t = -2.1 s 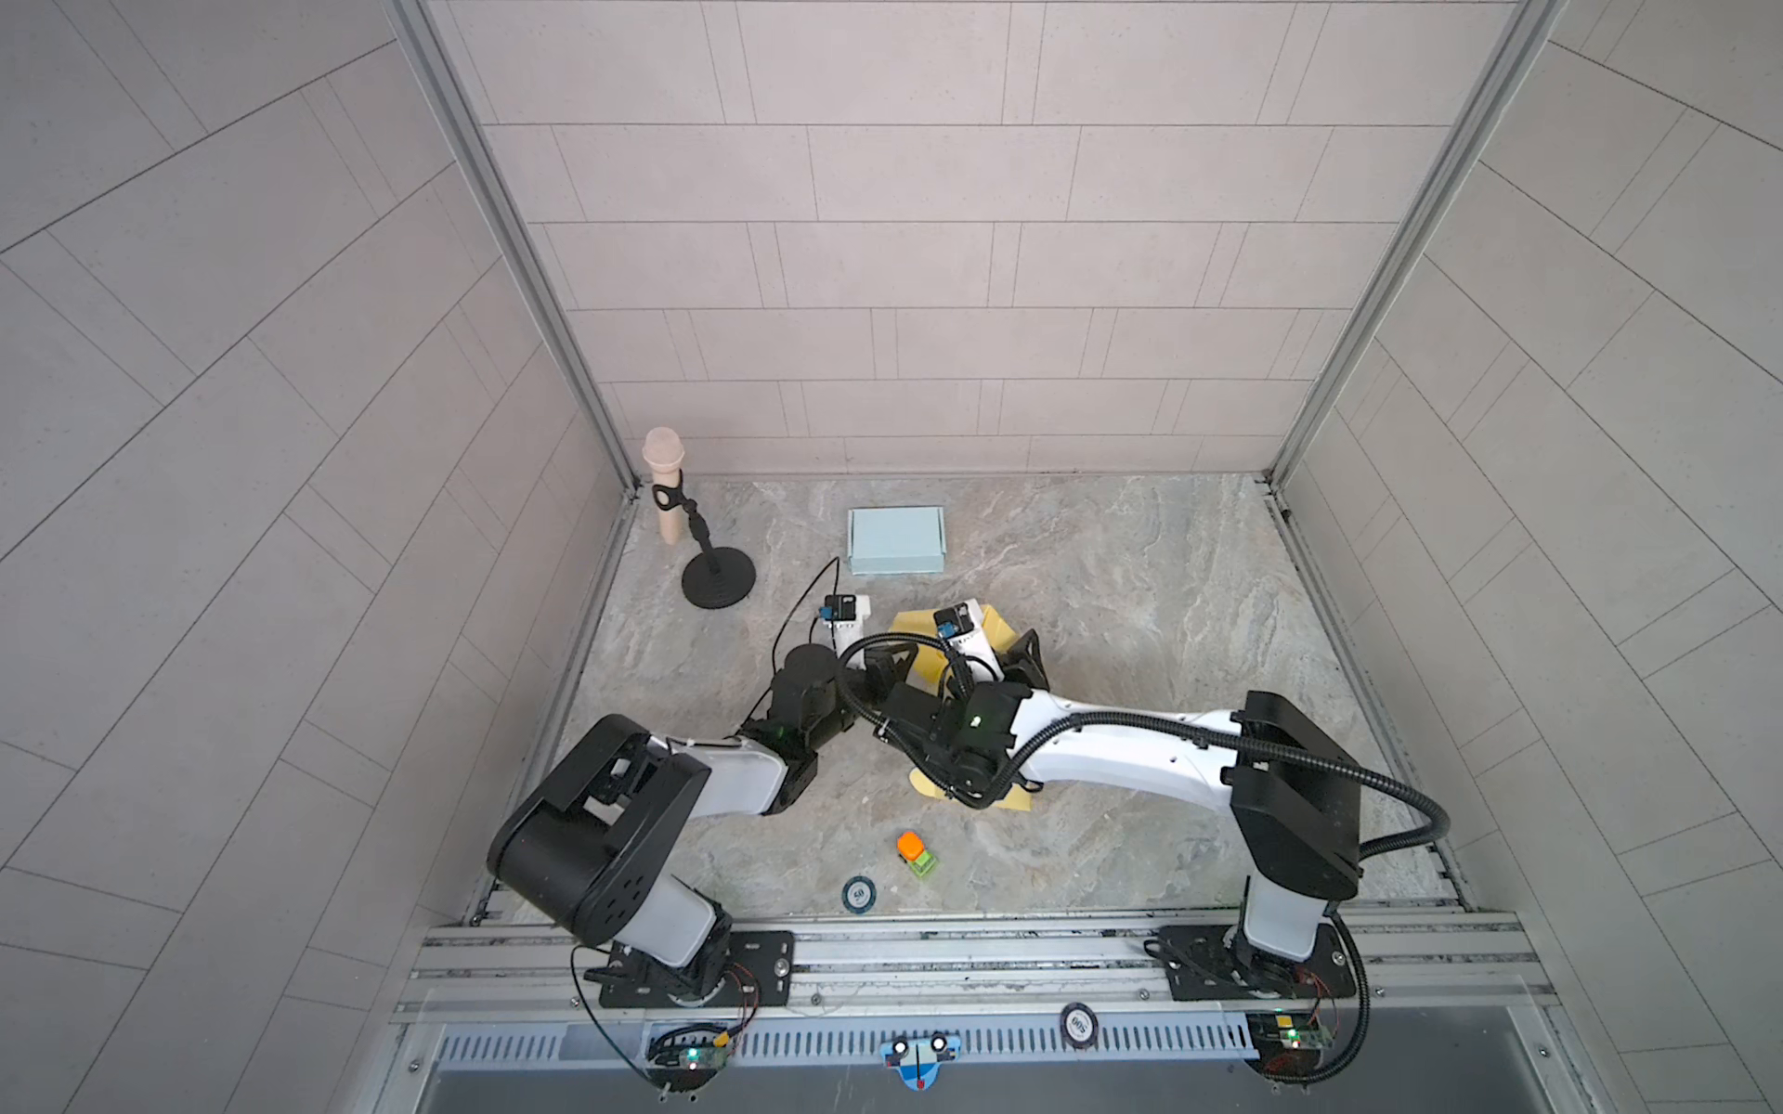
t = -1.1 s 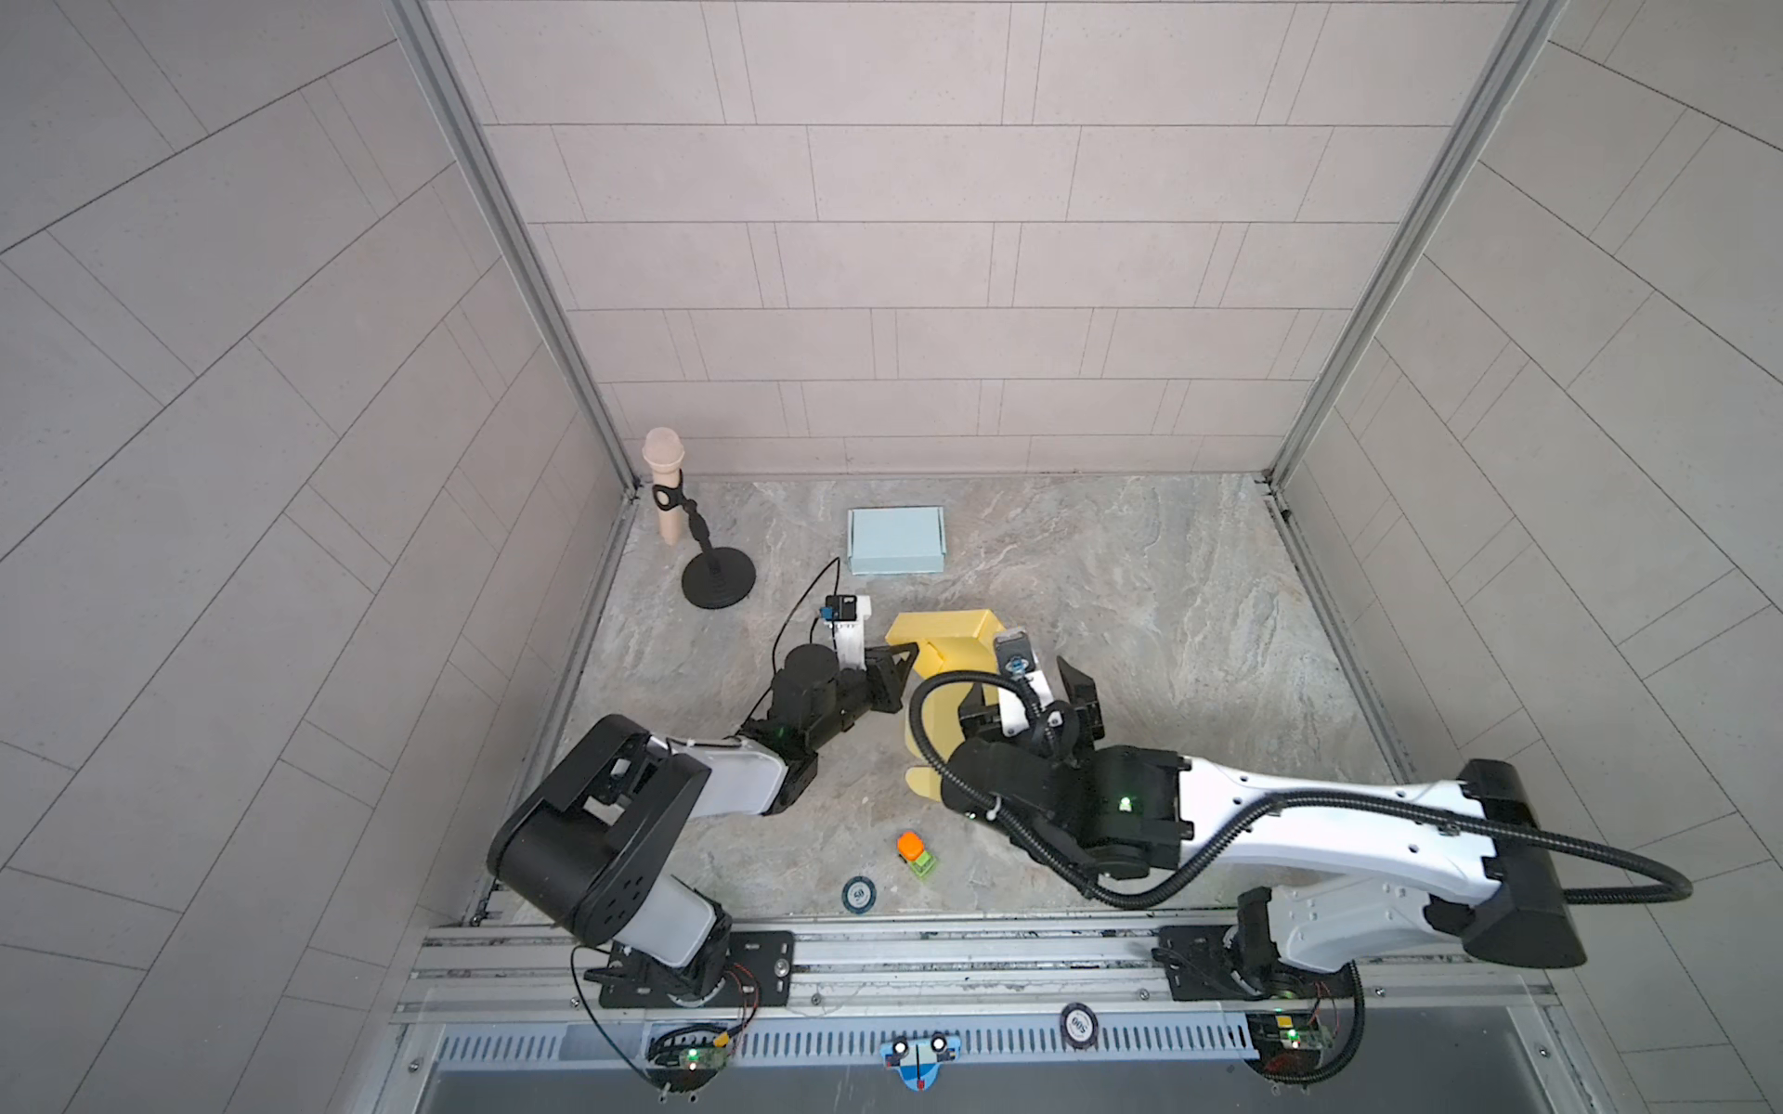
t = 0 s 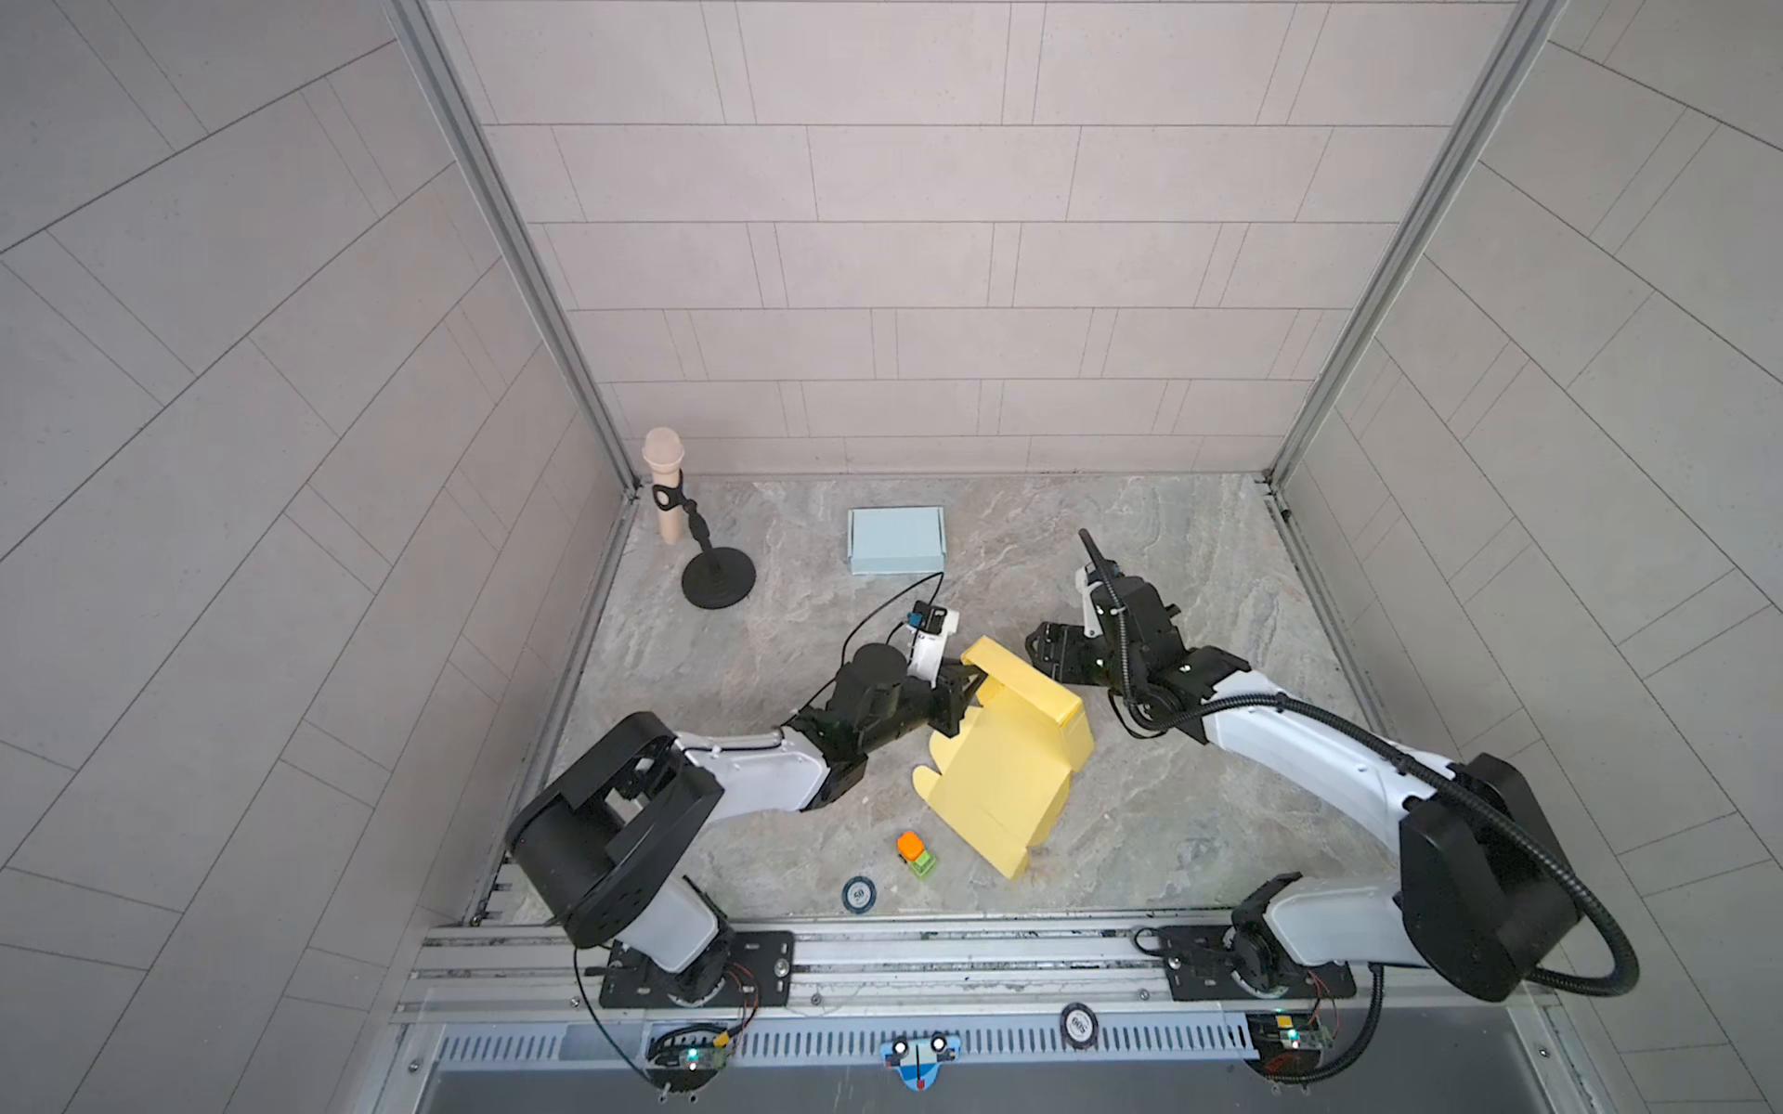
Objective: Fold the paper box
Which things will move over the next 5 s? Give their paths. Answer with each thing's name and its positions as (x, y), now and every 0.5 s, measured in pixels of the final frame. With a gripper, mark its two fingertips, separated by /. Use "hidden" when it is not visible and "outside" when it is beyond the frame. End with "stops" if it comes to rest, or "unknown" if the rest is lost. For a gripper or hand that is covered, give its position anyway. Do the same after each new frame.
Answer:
left gripper: (986, 674)/(978, 691) (992, 677)/(986, 693) (1003, 682)/(997, 699) (1010, 681)/(1003, 697) (1016, 678)/(1008, 695) (1020, 679)/(1013, 693) stops
right gripper: (1028, 638)/(1034, 657) (1017, 643)/(1025, 666) (1025, 657)/(1034, 677) (1040, 661)/(1048, 682) (1052, 657)/(1061, 679) stops

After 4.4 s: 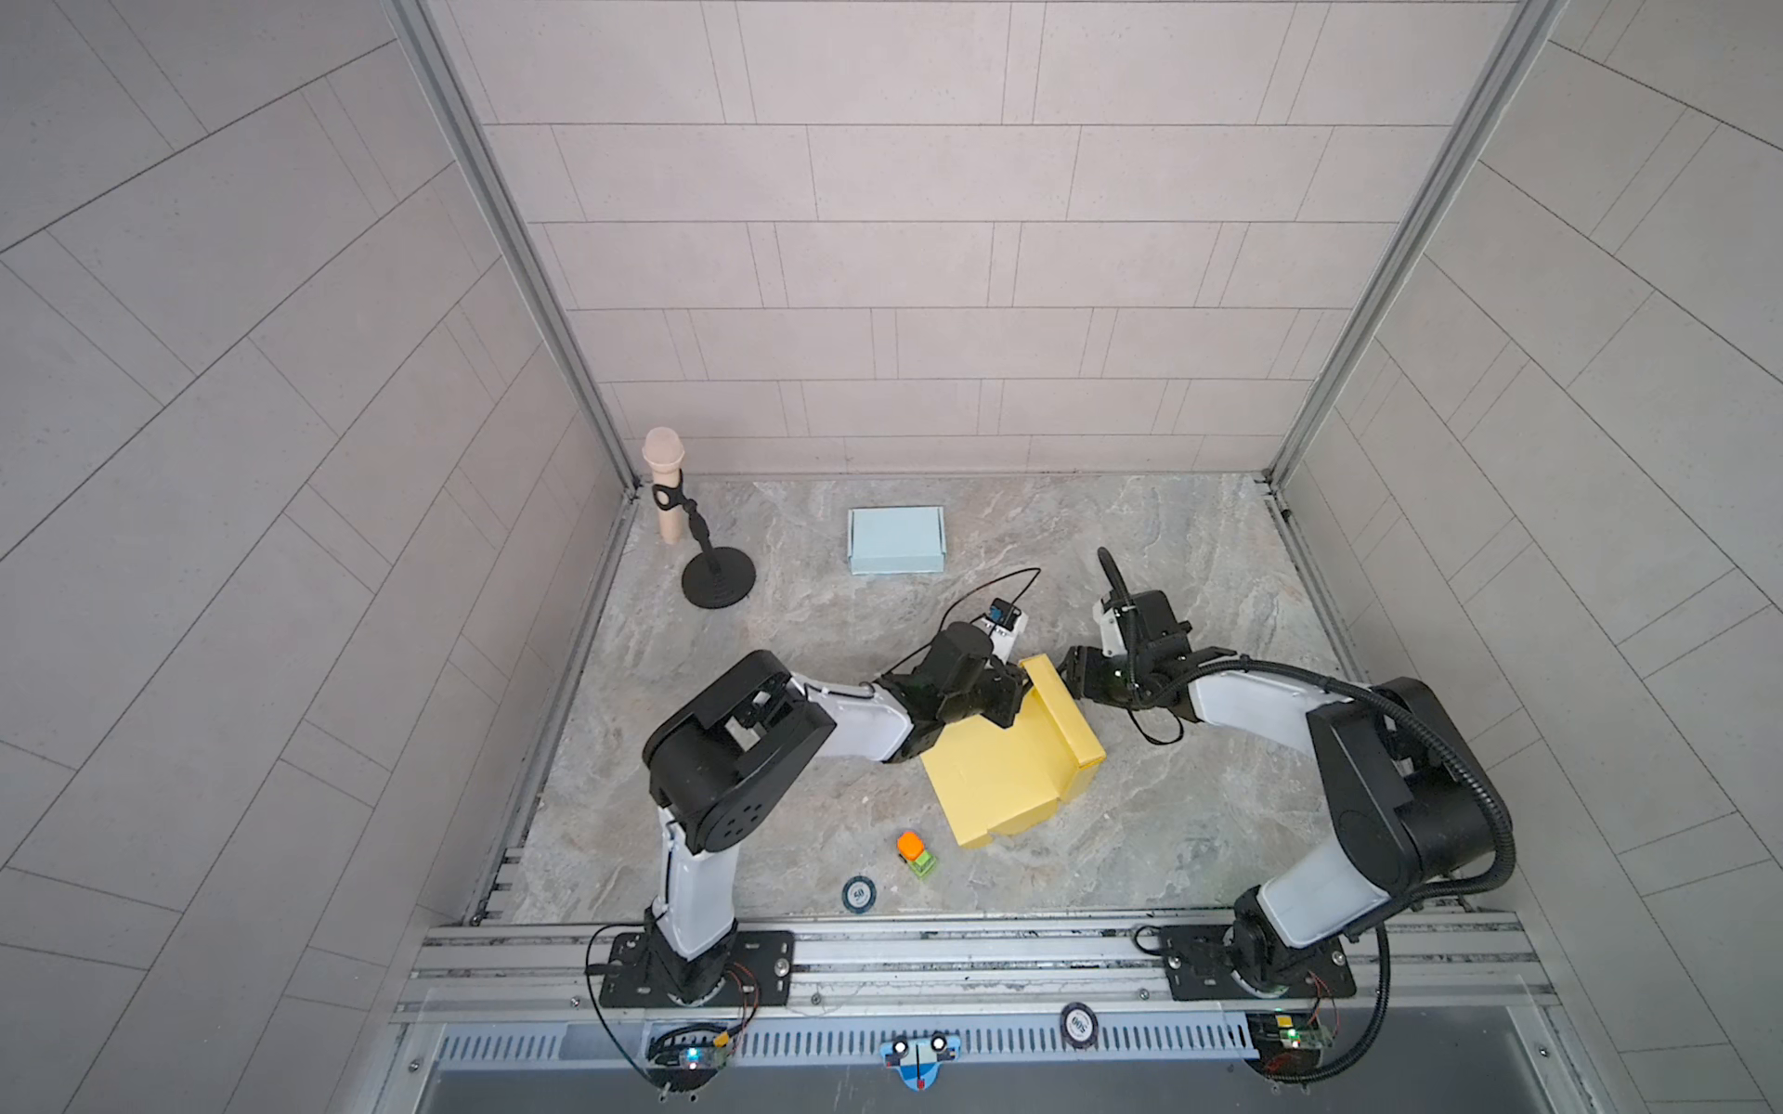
yellow paper box: (1014, 749) (1011, 749) (1009, 749) (999, 740) (989, 731) (984, 727) (986, 724) (993, 724) (1005, 733) (1019, 746) (1025, 746)

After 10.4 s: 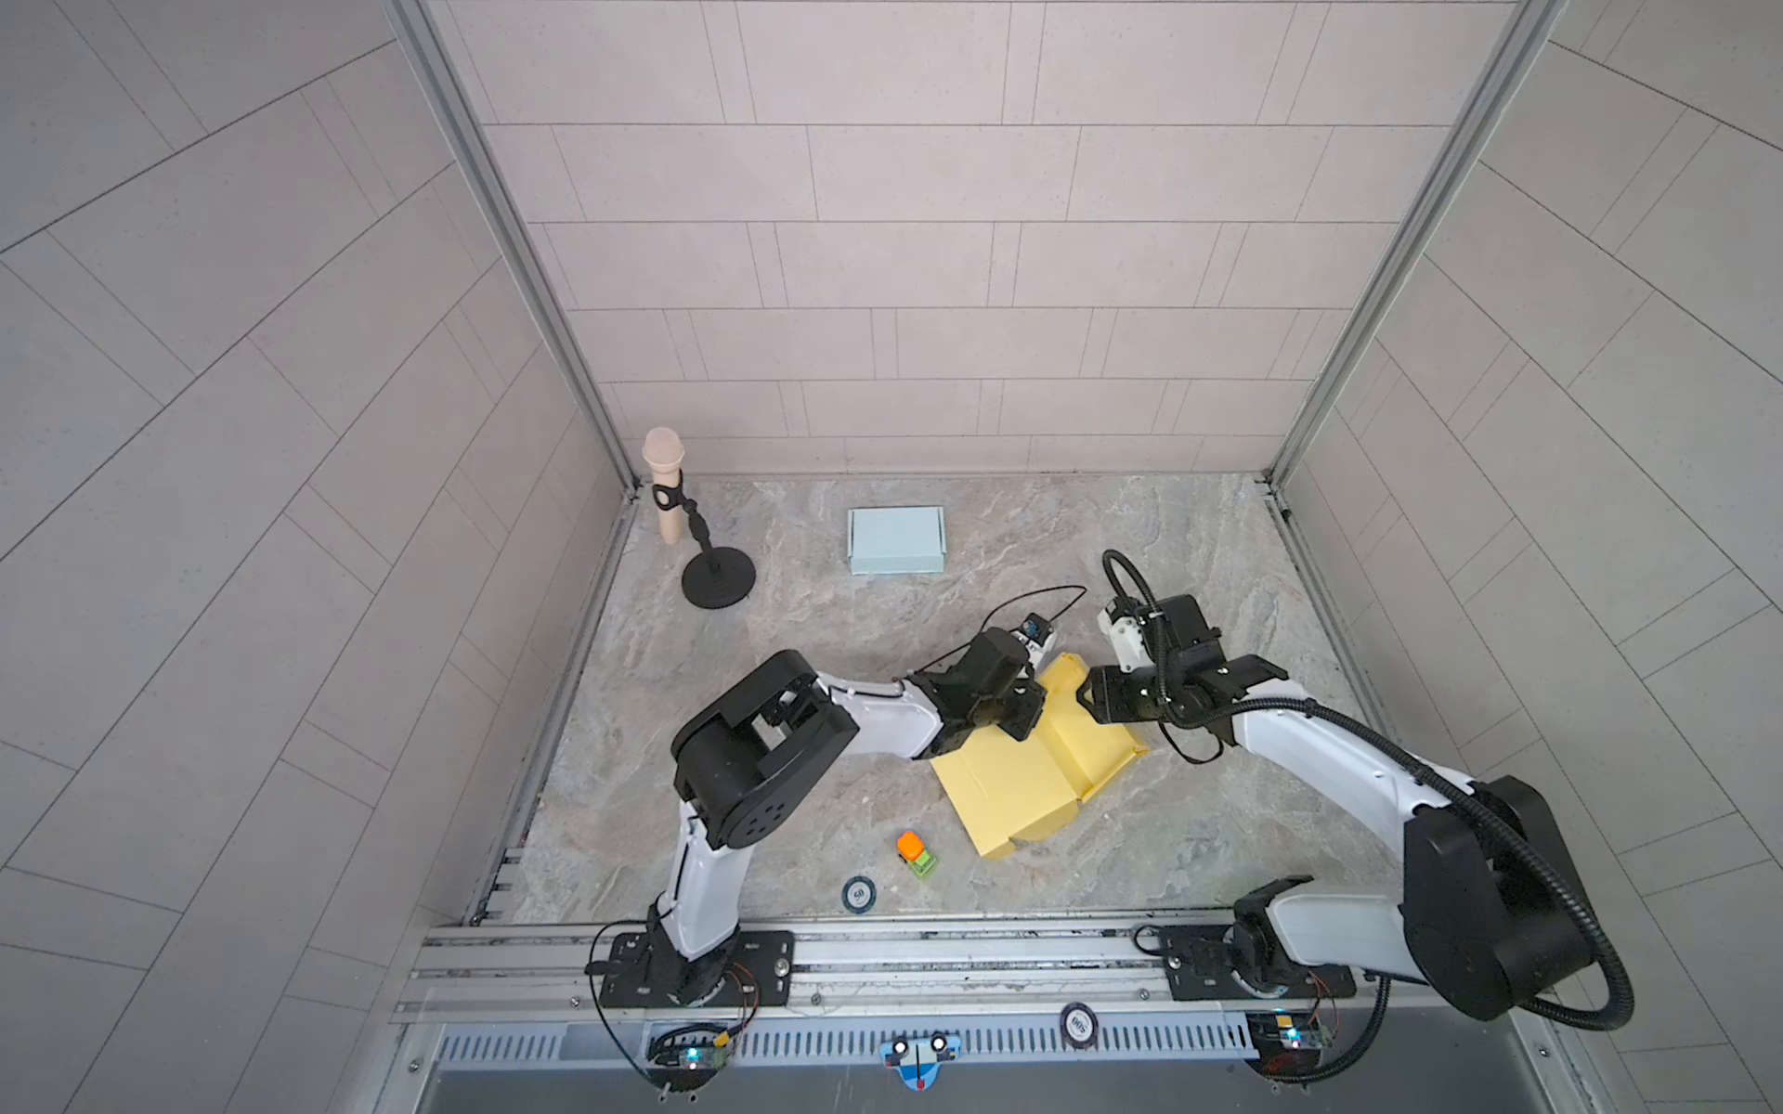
yellow paper box: (1036, 755) (1028, 752) (1028, 752) (1036, 751) (1044, 749) (1040, 735) (1034, 724) (1034, 719) (1036, 703) (1036, 705) (1035, 726)
left gripper: (1048, 691)/(1042, 707) (1048, 693)/(1042, 710) (1050, 693)/(1045, 710) (1029, 710)/(1020, 728) (1007, 726)/(996, 745) (979, 734)/(970, 755) (981, 738)/(972, 755) (972, 716)/(967, 738) (978, 677)/(969, 706) (987, 671)/(973, 701) (1000, 692)/(985, 720)

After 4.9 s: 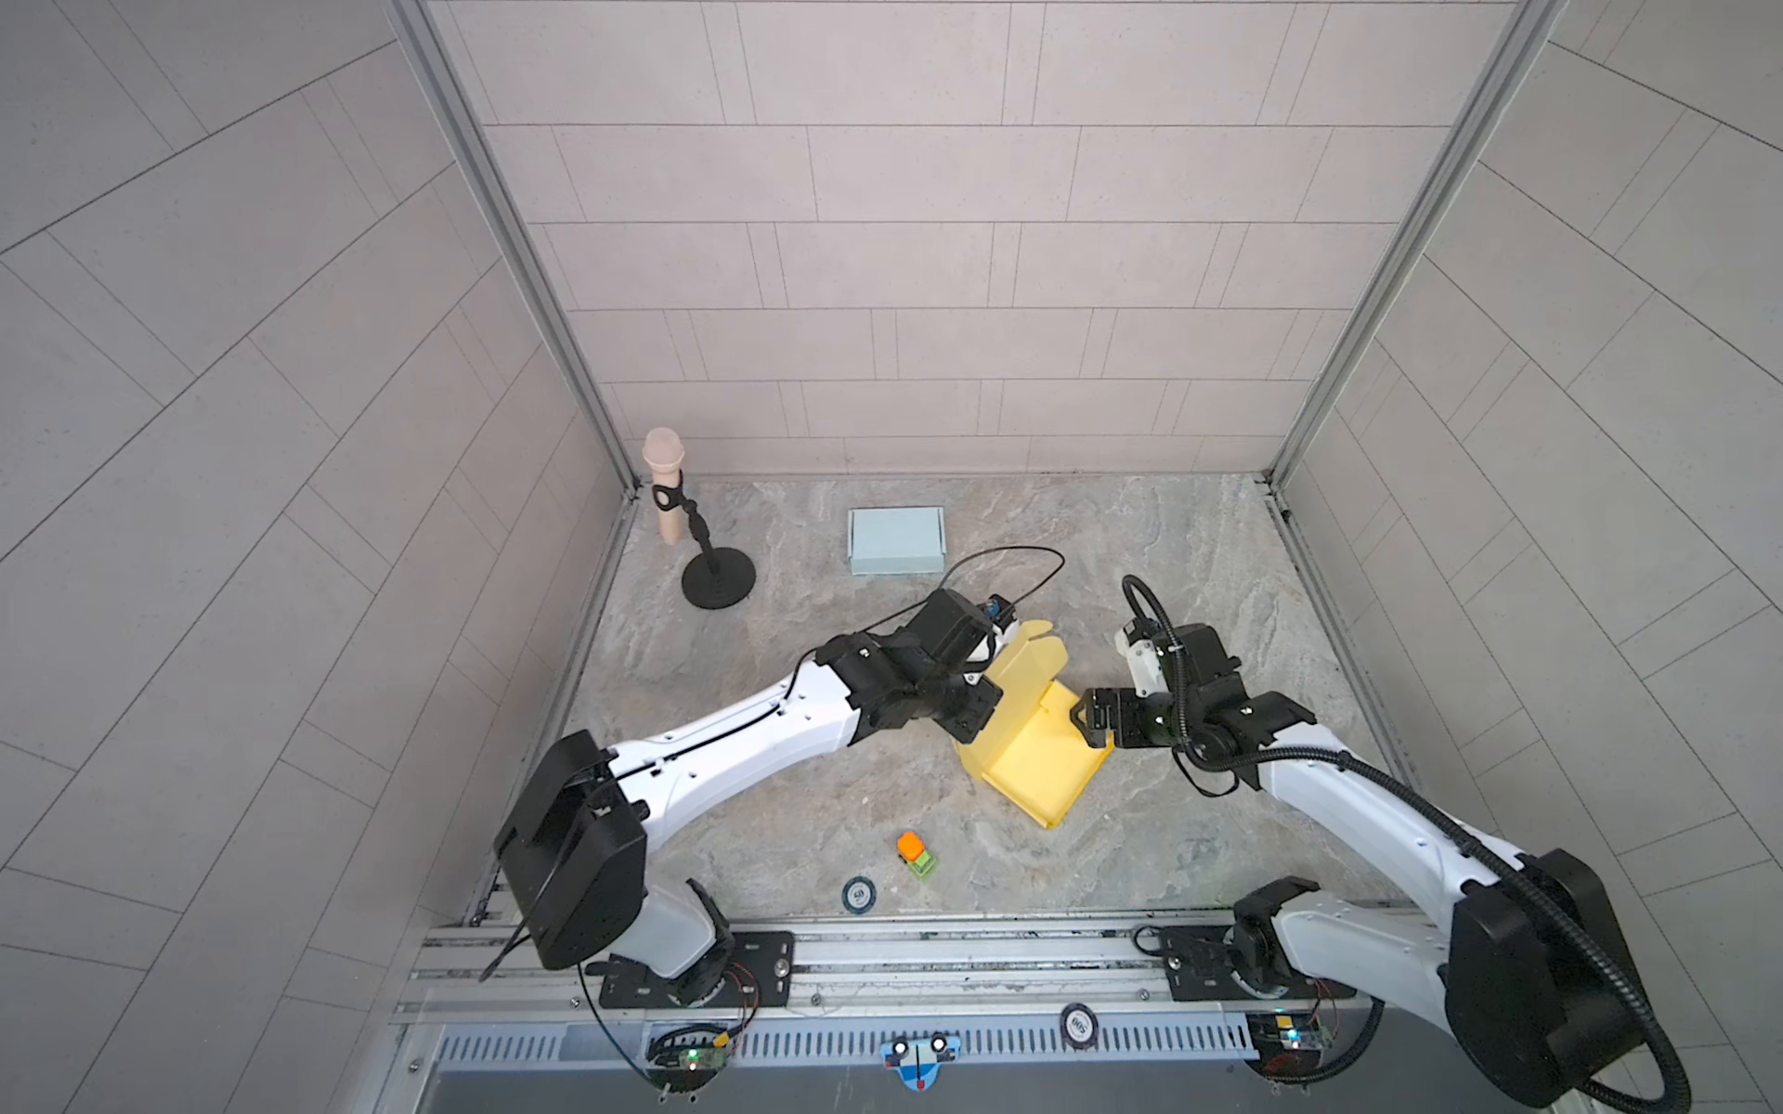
yellow paper box: (1036, 727) (1028, 724) (1024, 718) (1013, 710) (1004, 702) (1012, 711) (1019, 722) (1024, 735) (1017, 734) (1005, 726) (989, 702)
left gripper: (1000, 693)/(986, 721) (997, 688)/(981, 713) (997, 679)/(981, 704) (996, 670)/(980, 695) (981, 660)/(967, 686) (983, 667)/(969, 692) (993, 678)/(976, 702) (1008, 696)/(989, 716) (1008, 694)/(988, 714) (1004, 684)/(984, 706) (956, 668)/(936, 702)
right gripper: (1070, 710)/(1087, 738) (1075, 707)/(1089, 730) (1074, 713)/(1088, 736) (1048, 716)/(1065, 747) (1021, 716)/(1043, 750) (1034, 723)/(1054, 756) (1045, 709)/(1061, 745) (1055, 679)/(1069, 715) stops

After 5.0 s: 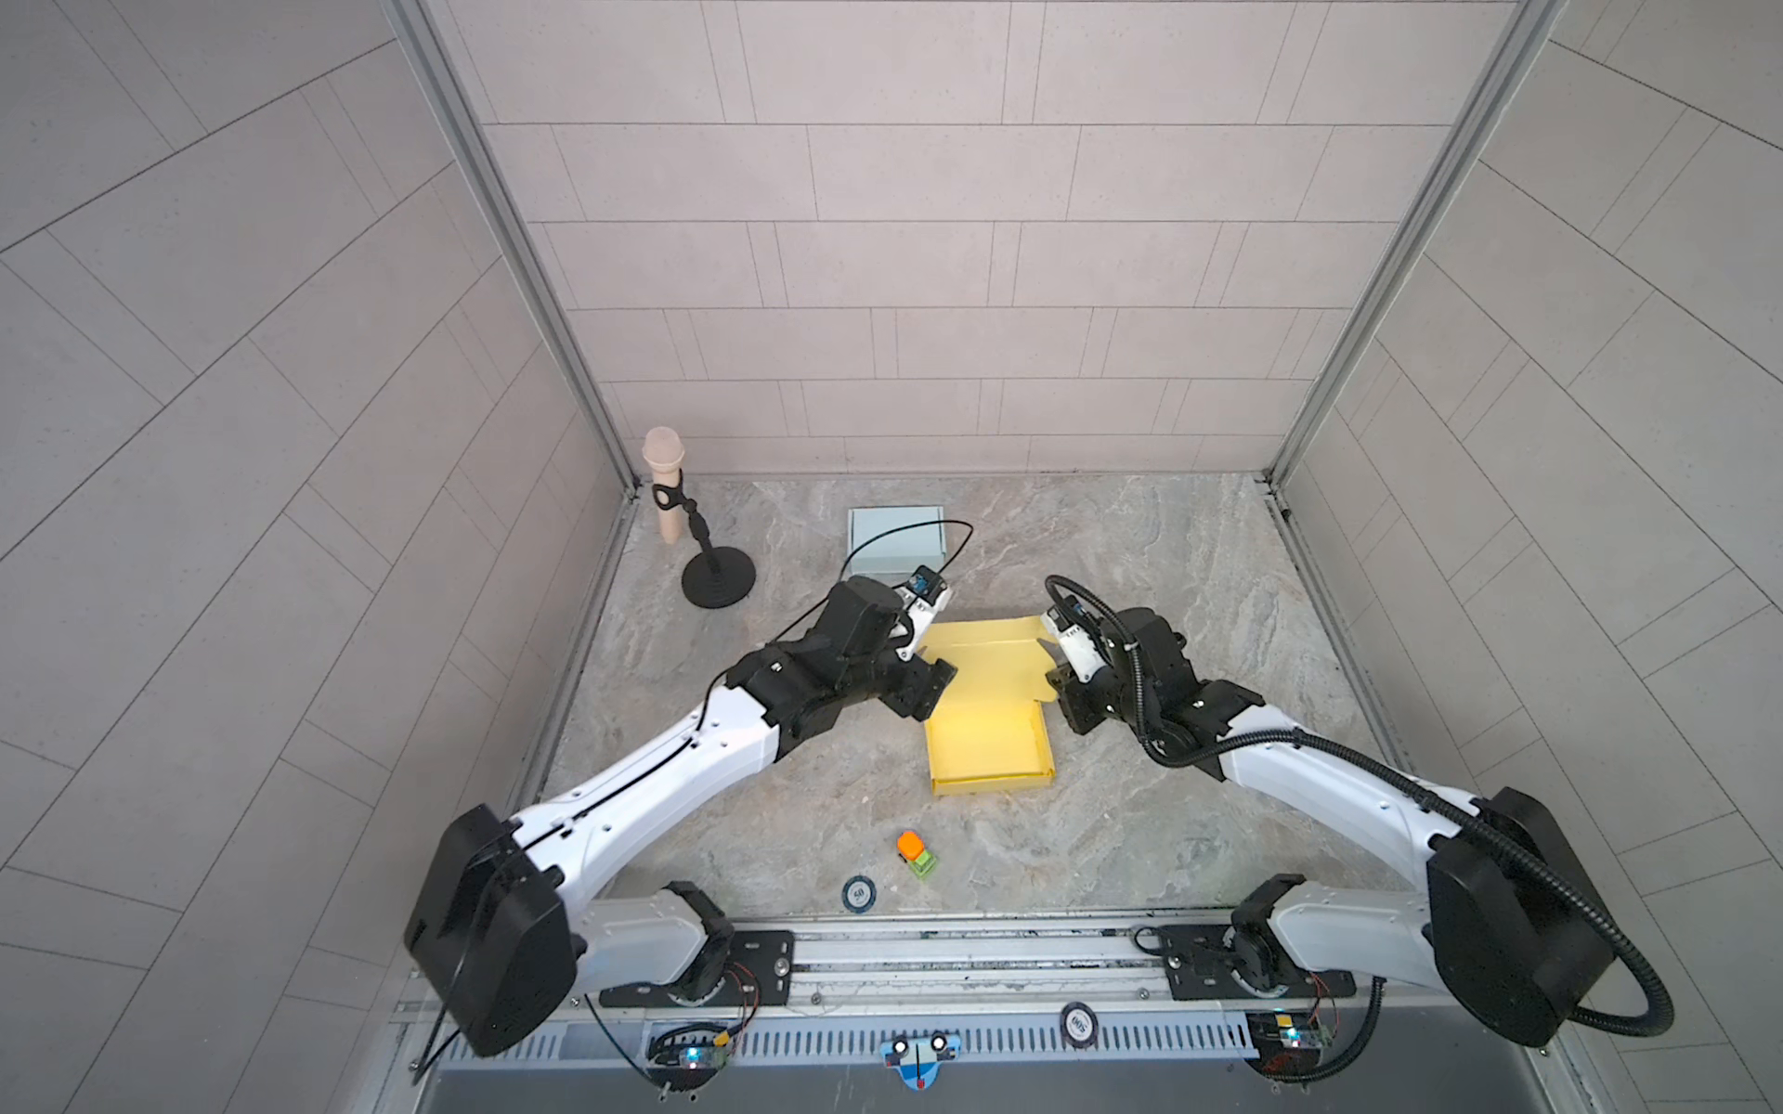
yellow paper box: (989, 702) (986, 705) (989, 705) (989, 712) (989, 700) (998, 694) (1010, 692) (1017, 696) stops
left gripper: (956, 668)/(936, 702) (936, 671)/(919, 702) (928, 666)/(914, 696) (928, 673)/(916, 703) (939, 658)/(930, 691) (954, 662)/(945, 691) (969, 671)/(960, 694) (978, 682)/(969, 700) (985, 705)/(972, 711) (997, 721)/(979, 722) (1007, 726)/(987, 726)
right gripper: (1048, 674)/(1070, 719) (1048, 674)/(1070, 719) (1048, 671)/(1070, 719) (1045, 671)/(1070, 719) (1043, 669)/(1063, 716) (1049, 671)/(1064, 718) (1059, 675)/(1068, 720) (1064, 682)/(1070, 727) (1064, 698)/(1070, 741) (1069, 713)/(1077, 750) (1094, 709)/(1125, 710)

